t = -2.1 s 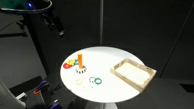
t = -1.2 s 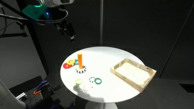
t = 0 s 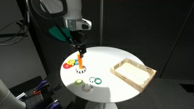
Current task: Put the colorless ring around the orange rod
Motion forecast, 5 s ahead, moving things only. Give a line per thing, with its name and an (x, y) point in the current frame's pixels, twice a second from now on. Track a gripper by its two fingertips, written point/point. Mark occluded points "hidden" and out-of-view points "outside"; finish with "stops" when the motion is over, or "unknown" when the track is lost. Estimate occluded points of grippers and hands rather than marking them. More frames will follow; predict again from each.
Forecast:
colorless ring: (87, 88) (87, 88) (87, 88) (87, 88) (87, 88) (88, 87) (89, 87) (90, 88) stops
gripper: (81, 58)/(73, 52) (83, 67)/(75, 60) (86, 77)/(78, 70) (90, 85)/(82, 79) (93, 87)/(84, 82) (93, 87)/(84, 82) (93, 86)/(87, 83) (93, 86)/(88, 83) (94, 86)/(86, 82) (94, 87)/(85, 83) (92, 88)/(86, 85)

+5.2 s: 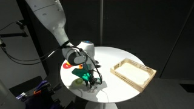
colorless ring: (92, 89) (94, 83) (92, 69) (88, 57) (84, 52) (82, 51) stops
gripper: (91, 88)/(87, 86) (92, 83)/(89, 82) (91, 68)/(89, 67) (86, 54)/(84, 53) (83, 50)/(81, 49) (80, 50)/(78, 49) (80, 51)/(78, 50) (81, 49)/(79, 48) stops

